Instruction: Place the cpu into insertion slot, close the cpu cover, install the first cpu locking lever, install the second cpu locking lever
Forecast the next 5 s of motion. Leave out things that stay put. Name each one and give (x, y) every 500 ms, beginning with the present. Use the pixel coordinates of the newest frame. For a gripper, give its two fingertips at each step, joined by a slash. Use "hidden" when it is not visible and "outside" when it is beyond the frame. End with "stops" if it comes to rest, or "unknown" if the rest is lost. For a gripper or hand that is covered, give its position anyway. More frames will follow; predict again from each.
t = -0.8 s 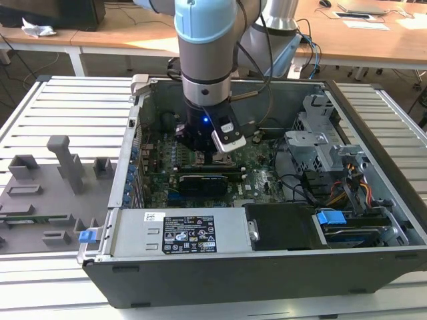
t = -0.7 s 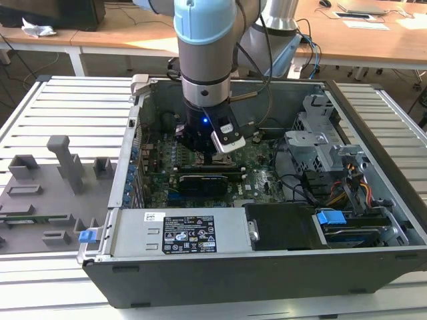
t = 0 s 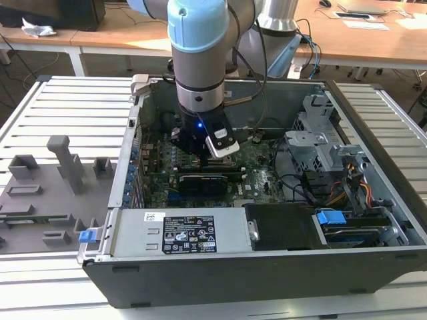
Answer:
gripper: (205, 165)/(205, 165) (203, 165)/(203, 165) (201, 166)/(200, 166) (199, 166)/(198, 166) (195, 167)/(195, 167) (194, 166)/(194, 166) (194, 166)/(194, 166) (194, 166)/(193, 166) (194, 166)/(193, 166) (196, 159)/(196, 159) (207, 160)/(206, 160)

